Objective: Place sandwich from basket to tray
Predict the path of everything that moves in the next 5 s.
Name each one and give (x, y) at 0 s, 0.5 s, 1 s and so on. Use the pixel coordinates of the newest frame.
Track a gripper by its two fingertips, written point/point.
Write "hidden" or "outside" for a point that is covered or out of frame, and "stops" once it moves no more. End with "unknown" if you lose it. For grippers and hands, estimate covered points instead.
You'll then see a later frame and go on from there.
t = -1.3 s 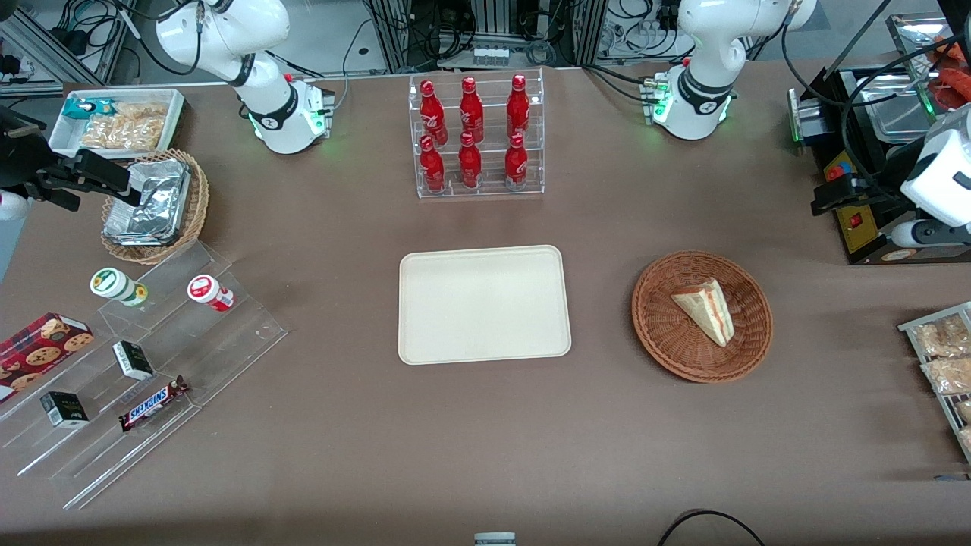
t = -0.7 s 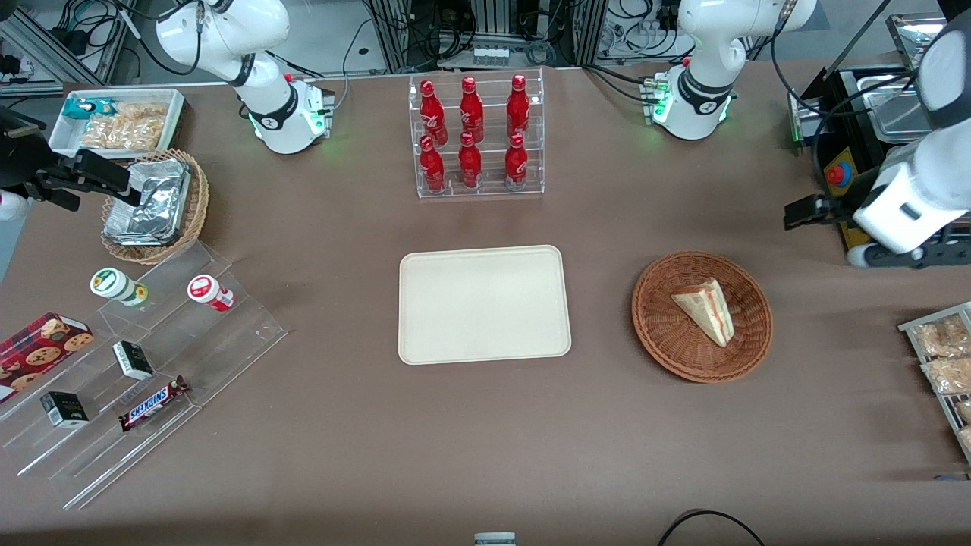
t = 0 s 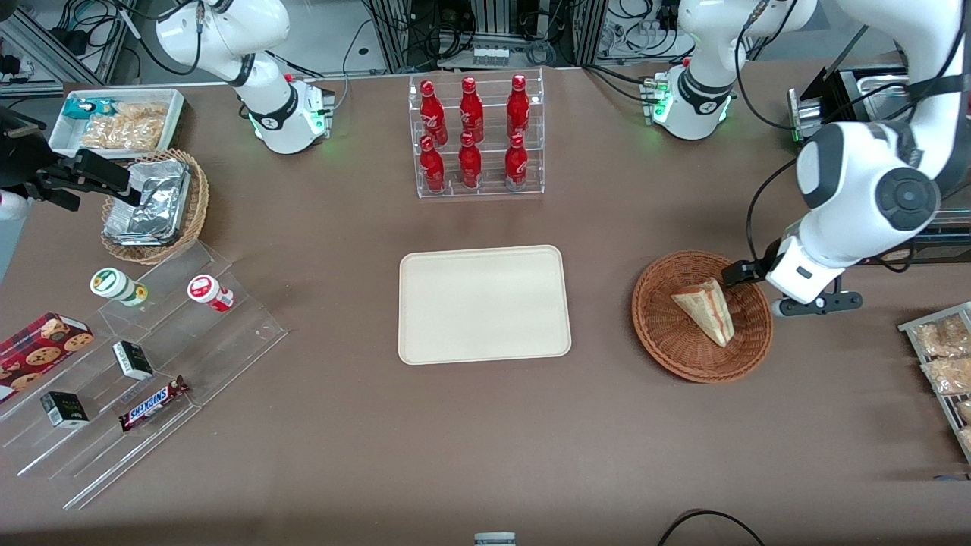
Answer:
triangular sandwich: (706, 309) (706, 309) (706, 309) (706, 309) (698, 309) (645, 309) (592, 308) (545, 306) (514, 301) (495, 297) (495, 296)
gripper: (730, 283)/(776, 277) (713, 293)/(746, 270) (698, 304)/(725, 277) (693, 309)/(716, 283) (702, 292)/(709, 286) (691, 287)/(698, 284) (611, 283)/(617, 281) (529, 280)/(535, 279) (493, 275)/(499, 274) (485, 279)/(504, 274) (473, 281)/(514, 270)

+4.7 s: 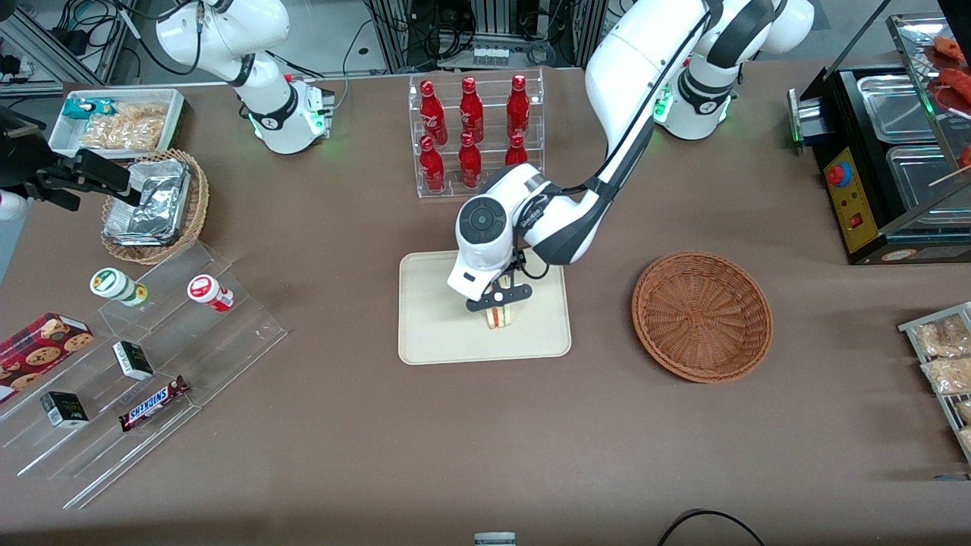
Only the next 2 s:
gripper: (476, 282)/(506, 274) (495, 278)/(538, 265) (573, 284)/(619, 267) (671, 266)/(722, 255) (728, 217)/(783, 212)

